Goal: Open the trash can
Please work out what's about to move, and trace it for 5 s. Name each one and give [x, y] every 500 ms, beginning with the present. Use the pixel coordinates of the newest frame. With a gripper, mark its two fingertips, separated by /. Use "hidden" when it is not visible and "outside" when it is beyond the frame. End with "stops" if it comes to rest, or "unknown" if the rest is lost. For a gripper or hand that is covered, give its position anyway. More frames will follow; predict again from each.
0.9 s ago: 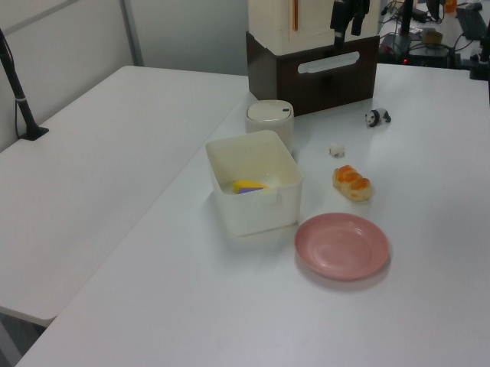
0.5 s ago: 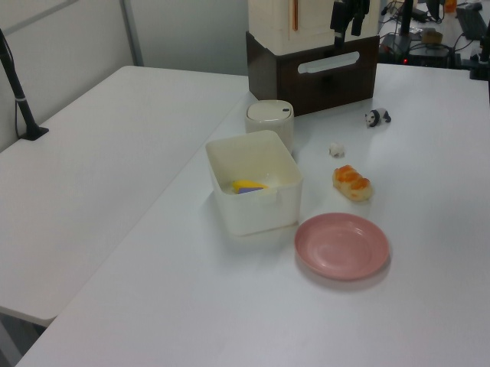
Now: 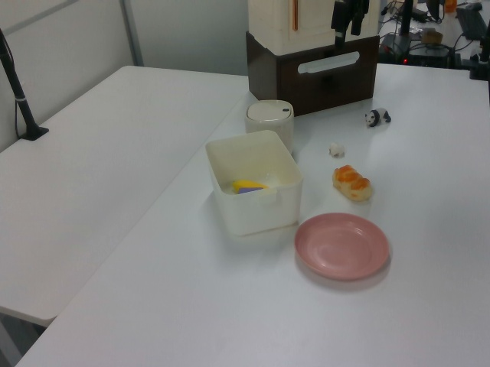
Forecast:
gripper: [354, 36]/[339, 46] [354, 36]/[339, 46] [354, 36]/[339, 47] [354, 36]/[339, 47] [354, 36]/[339, 47] [354, 36]/[339, 47] [343, 57]/[339, 61] [318, 72]/[318, 72] [301, 79]/[301, 80] [290, 91]/[290, 91] [290, 96]/[290, 96]

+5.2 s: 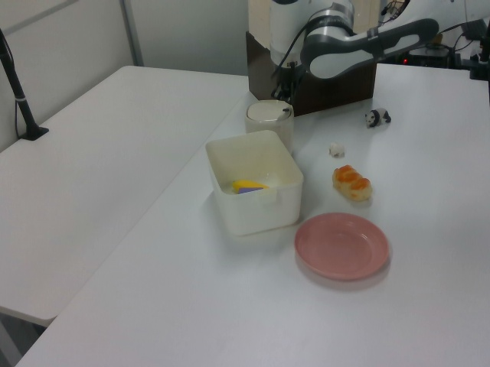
gripper: [290, 101]/[289, 101] [289, 106]/[288, 106] [288, 106]/[287, 106] [286, 103]/[286, 103] [315, 66]/[315, 66] [336, 49]/[336, 50] [341, 49]/[340, 50] [346, 42]/[339, 46] [354, 27]/[340, 37] [355, 20]/[342, 30] [355, 27]/[342, 38]

